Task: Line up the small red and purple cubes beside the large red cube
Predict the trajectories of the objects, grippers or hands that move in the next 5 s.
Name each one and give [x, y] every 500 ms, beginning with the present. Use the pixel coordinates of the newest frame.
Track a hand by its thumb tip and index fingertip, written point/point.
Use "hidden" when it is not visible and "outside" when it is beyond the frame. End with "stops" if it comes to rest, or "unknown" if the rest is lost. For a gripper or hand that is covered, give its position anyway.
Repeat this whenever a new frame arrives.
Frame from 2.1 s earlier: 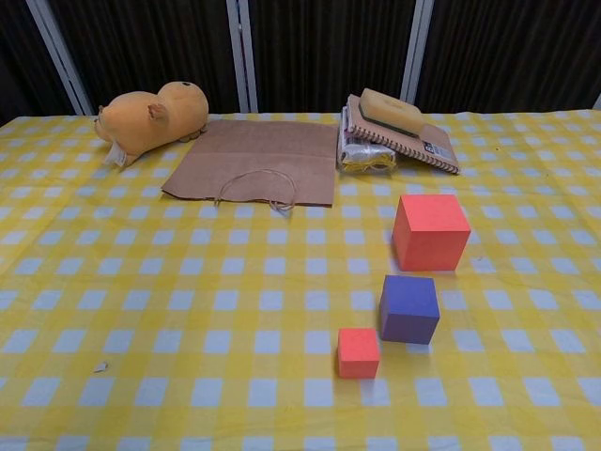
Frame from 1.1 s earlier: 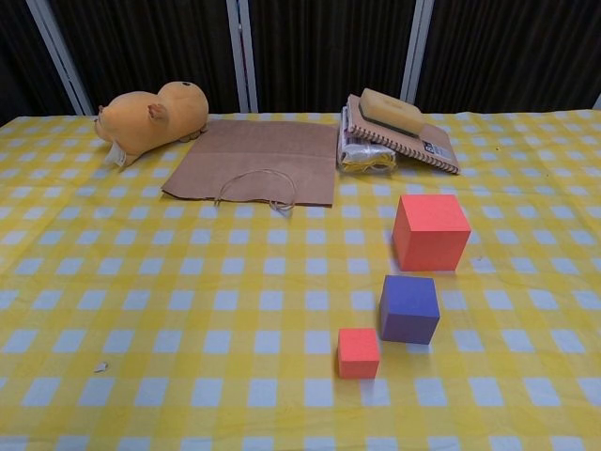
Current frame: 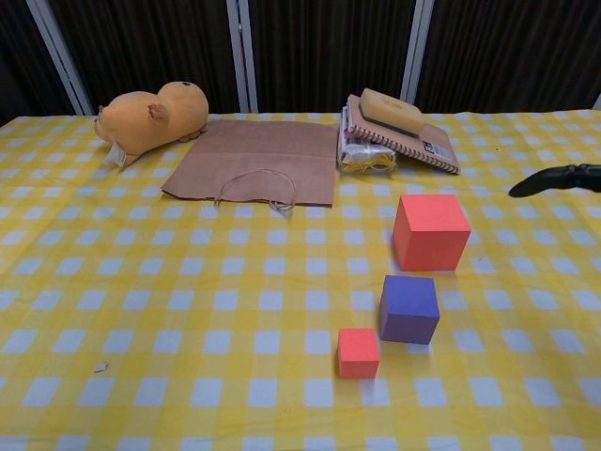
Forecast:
purple cube: [409, 309] [409, 309] [409, 309] [413, 311] [424, 311] [395, 280] [351, 263] [332, 251] [332, 234] [326, 242] [324, 244]
five-fingered robot hand: [599, 254]/[511, 194] [524, 305]/[418, 254] [484, 323]/[382, 276] [465, 327]/[376, 285] [453, 324]/[395, 298] [420, 294]/[366, 266] [374, 277]/[323, 249] [353, 264]/[306, 237] [352, 248]/[309, 223] [356, 245]/[286, 200] [361, 255]/[297, 194]

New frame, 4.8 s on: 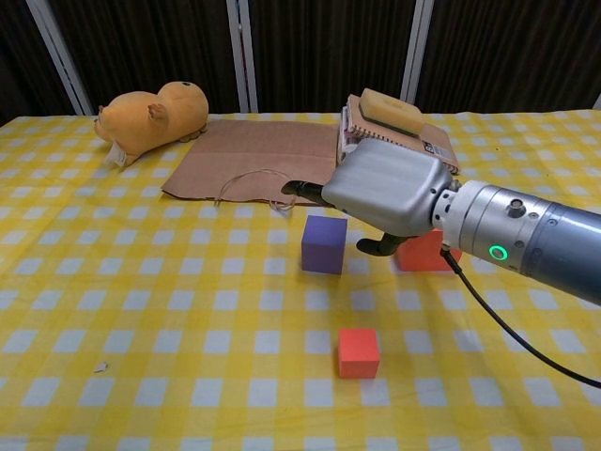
purple cube: [324, 244] [324, 244] [324, 244] [324, 246] [325, 247] [343, 235] [362, 231] [365, 236] [367, 238] stops
five-fingered robot hand: [359, 245]/[283, 191] [365, 269]/[317, 198] [330, 262]/[309, 207] [330, 265]/[312, 214] [327, 260]/[314, 218] [343, 243]/[331, 207] [363, 239]/[350, 203] [365, 244]/[352, 208] [367, 246]/[354, 210] [365, 247]/[347, 197] [362, 232]/[338, 175]

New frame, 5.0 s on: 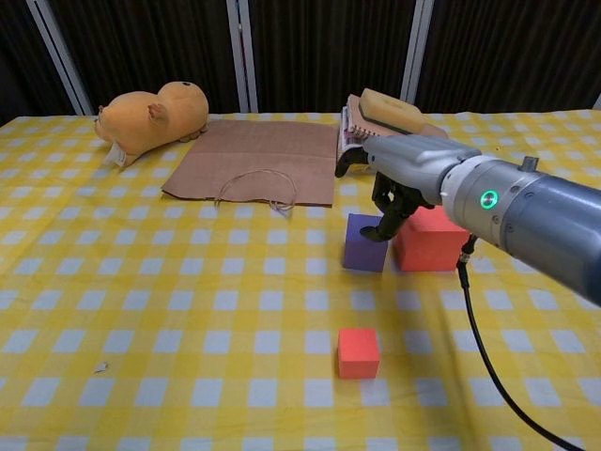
small red cube: [358, 353] [358, 353] [358, 353] [358, 353] [361, 354] [376, 359] [366, 315] [332, 266] [304, 253] [301, 244] [310, 243]
five-fingered robot hand: [362, 232]/[338, 175] [352, 230]/[294, 166] [403, 330]/[316, 288] [411, 359]/[331, 330] [401, 363]/[339, 339] [399, 369]/[356, 349] [384, 326]/[348, 305] [345, 279]/[318, 253] [314, 266]/[292, 240] [310, 257]/[290, 232] [317, 256]/[299, 230]

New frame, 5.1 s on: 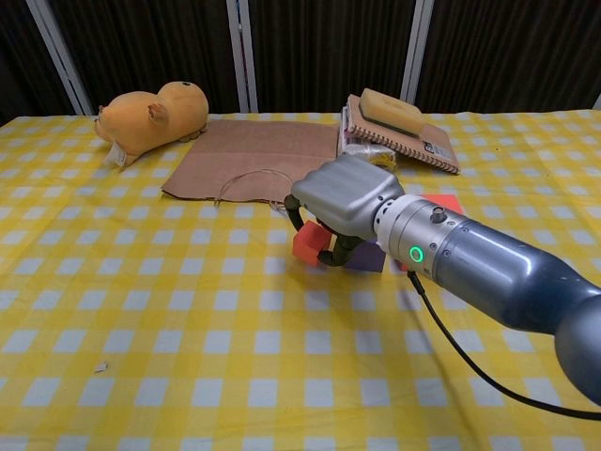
small red cube: [312, 243] [306, 248] [306, 248] [306, 248] [306, 248] [306, 248] [320, 248] [330, 246] [338, 244] [352, 243] [358, 242]
large red cube: [430, 232] [430, 232] [430, 232] [430, 232] [430, 232] [430, 232] [430, 232] [430, 232] [430, 232] [439, 231] [443, 230]
five-fingered robot hand: [319, 256]/[301, 230] [320, 262]/[279, 211] [316, 278]/[270, 226] [313, 293]/[258, 234] [328, 301]/[268, 240] [340, 302]/[281, 243] [354, 304]/[298, 247] [361, 305]/[306, 249] [366, 303]/[315, 249] [379, 301]/[329, 248] [383, 301]/[333, 246]

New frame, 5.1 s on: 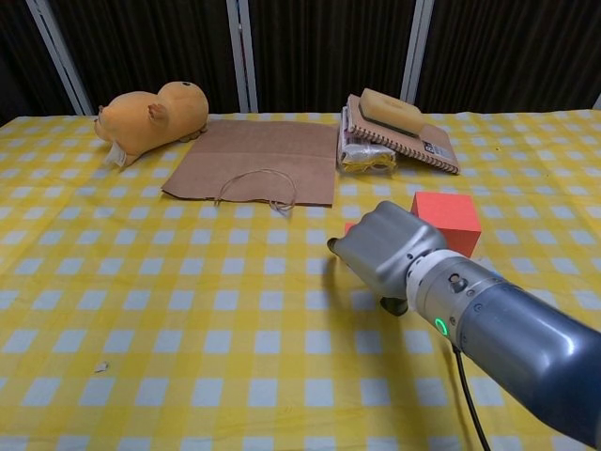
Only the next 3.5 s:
small red cube: [359, 242] [366, 241] hidden [377, 241] stops
large red cube: [443, 230] [452, 229] [454, 230] [466, 230] [472, 231] stops
five-fingered robot hand: [382, 302]/[332, 246] [392, 297]/[344, 243] [382, 302]/[332, 244] [414, 291]/[364, 236] [417, 300]/[368, 244] [399, 292]/[351, 236] [426, 262]/[379, 198] [484, 236]/[439, 163]

